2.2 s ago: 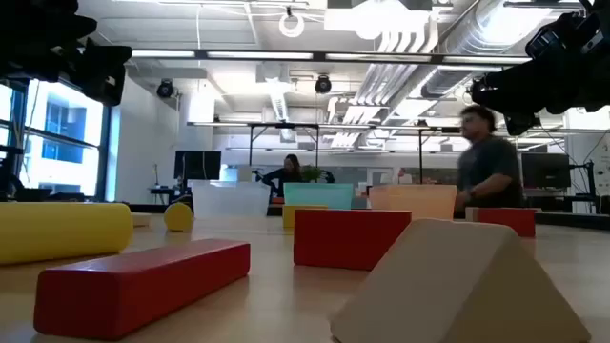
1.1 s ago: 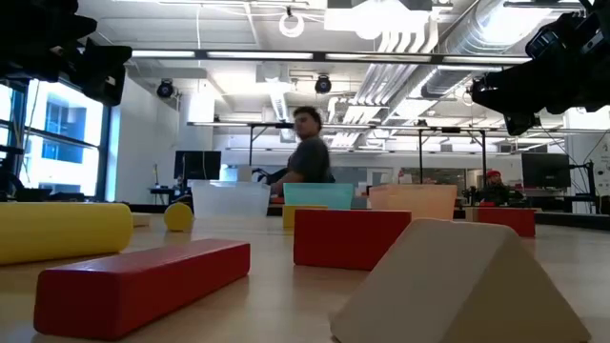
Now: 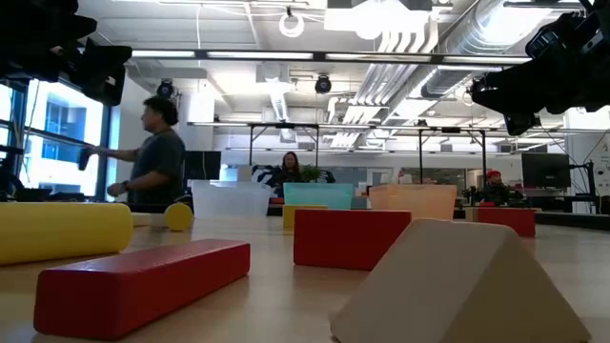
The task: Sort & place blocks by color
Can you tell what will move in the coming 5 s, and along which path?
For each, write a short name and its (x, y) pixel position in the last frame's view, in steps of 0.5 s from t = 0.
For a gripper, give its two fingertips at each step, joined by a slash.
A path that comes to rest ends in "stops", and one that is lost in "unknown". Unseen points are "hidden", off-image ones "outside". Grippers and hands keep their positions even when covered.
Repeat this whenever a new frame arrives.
robot's left gripper: (137, 62)/(107, 43) (137, 62)/(107, 44) (137, 62)/(107, 44) (137, 64)/(109, 43) (159, 99)/(152, 78) (162, 65)/(155, 40) (164, 61)/(167, 37) (139, 116)/(154, 99) (130, 159)/(149, 150) (127, 183)/(148, 181) (127, 202)/(149, 203)

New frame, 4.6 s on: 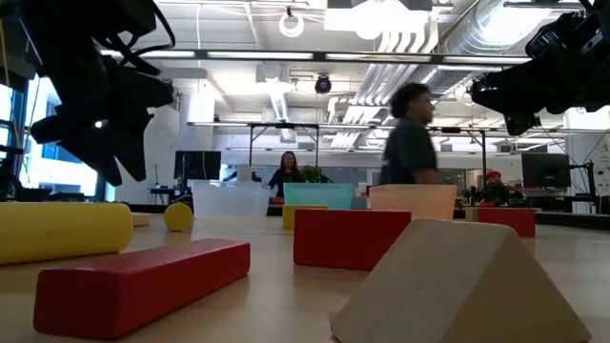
flat wooden plank: (107, 222) (107, 222) (105, 222) (109, 221) (123, 187) (184, 134) (219, 123) (227, 144) (230, 164) (232, 181) hidden
robot's left gripper: (128, 187)/(149, 185) (126, 206)/(147, 207) (118, 224)/(139, 228) (123, 226)/(133, 229) (138, 194)/(148, 195) (201, 126)/(210, 123) (225, 104)/(233, 102) (229, 141)/(237, 139) (238, 159)/(246, 158) (232, 164)/(244, 162) (253, 140)/(264, 134)
robot's right gripper: (483, 85)/(472, 99) (483, 85)/(472, 99) (483, 85)/(472, 99) (483, 85)/(472, 99) (483, 85)/(472, 99) (483, 85)/(472, 99) (483, 85)/(472, 99) (483, 85)/(472, 99) (482, 84)/(473, 101) (481, 82)/(473, 102) (472, 59)/(466, 78)

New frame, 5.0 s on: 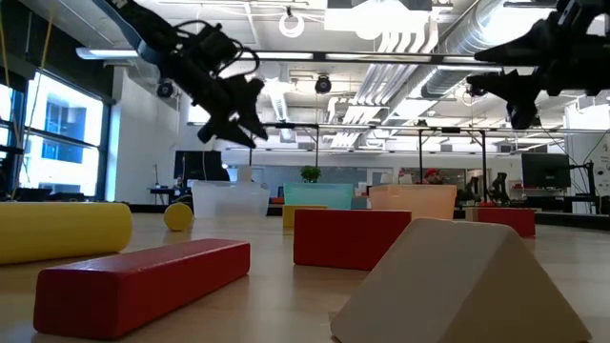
red rectangular block: (506, 222) (506, 222) (506, 222) (506, 222) (503, 222) (466, 194) (424, 150) (415, 131) (408, 153) hidden hidden
robot's left gripper: (253, 140)/(264, 134) (255, 106)/(263, 97) (253, 108)/(262, 101) (253, 108)/(262, 101) (253, 108)/(261, 101) (253, 109)/(261, 102) (259, 106)/(265, 99) (232, 128)/(233, 122) (200, 141)/(192, 137) (154, 153)/(155, 149) (100, 176)/(108, 179)
robot's right gripper: (472, 59)/(466, 78) (469, 98)/(474, 112) (488, 155)/(502, 165) (506, 207)/(523, 208) (507, 237)/(520, 236) (490, 221)/(492, 221) (424, 159)/(425, 160) (410, 141)/(412, 142) (405, 165)/(406, 166) (402, 176)/(409, 178) (393, 172)/(403, 176)

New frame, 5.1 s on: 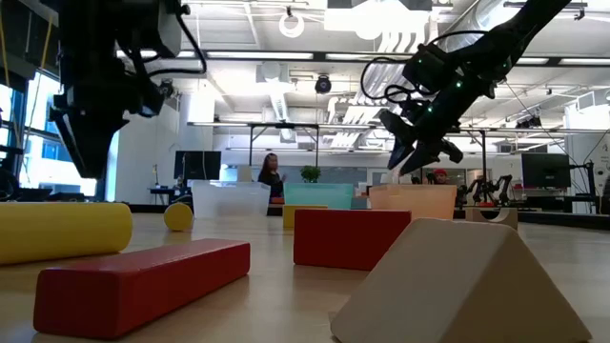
flat yellow block: hidden hidden hidden hidden hidden (211, 155) (248, 124) (272, 115) (297, 139) hidden hidden
robot's left gripper: (94, 180)/(104, 184) (65, 193)/(85, 200) (58, 214)/(81, 219) (62, 222)/(79, 227) (123, 207)/(129, 209) (240, 148)/(244, 145) (263, 121)/(267, 115) (272, 101)/(276, 96) (297, 135)/(302, 132) (307, 160)/(314, 156) (305, 159)/(317, 153)
robot's right gripper: (388, 170)/(398, 174) (377, 163)/(386, 169) (374, 162)/(382, 167) (371, 150)/(379, 155) (364, 109)/(370, 117) (369, 113)/(376, 122) (401, 145)/(409, 151) (404, 148)/(413, 153) (404, 148)/(413, 153) (427, 163)/(435, 166) (454, 175)/(462, 176)

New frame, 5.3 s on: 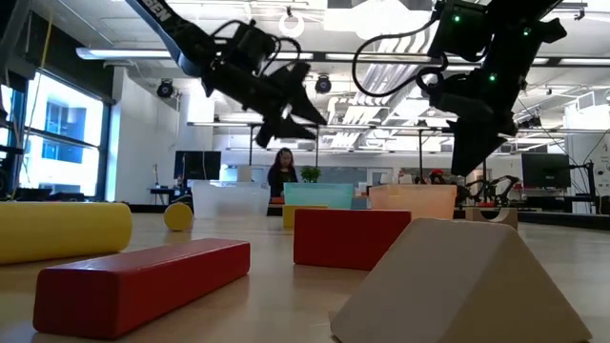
robot's left gripper: (313, 134)/(323, 123) (286, 101)/(292, 88) (278, 84)/(282, 68) (278, 86)/(282, 71) (274, 90)/(277, 77) stops
robot's right gripper: (455, 175)/(461, 176) (456, 178)/(463, 178) (471, 185)/(474, 184) (460, 179)/(462, 178) (495, 207)/(490, 201) (515, 228)/(506, 220) (516, 228)/(512, 224) (513, 216)/(511, 214) (478, 180)/(478, 180) (514, 162)/(512, 165) (608, 147)/(589, 155)

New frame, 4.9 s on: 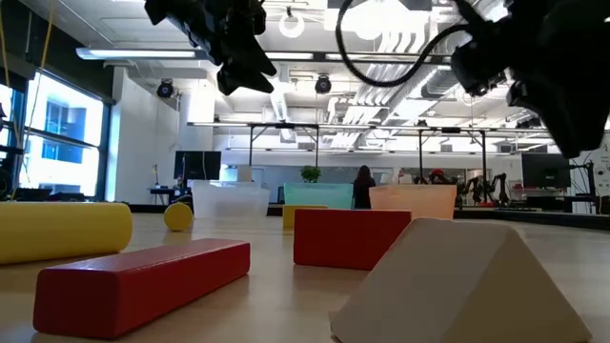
wooden rectangular block: hidden hidden hidden hidden (581, 202) (480, 155) (378, 94) (333, 50) (313, 43) (306, 42) (304, 47)
robot's left gripper: (273, 92)/(275, 79) (273, 92)/(275, 79) (273, 92)/(275, 79) (273, 92)/(275, 79) (273, 91)/(275, 80) (275, 89)/(273, 81) (279, 82)/(274, 74) (289, 65)/(282, 55) (301, 51)/(299, 42) (303, 48)/(301, 41) (299, 52)/(298, 47)
robot's right gripper: (590, 150)/(575, 156) outside outside outside outside (464, 166)/(462, 164) (370, 103)/(371, 102) (324, 57)/(326, 59) (302, 48)/(306, 50) (295, 45)/(299, 49) (296, 46)/(301, 51)

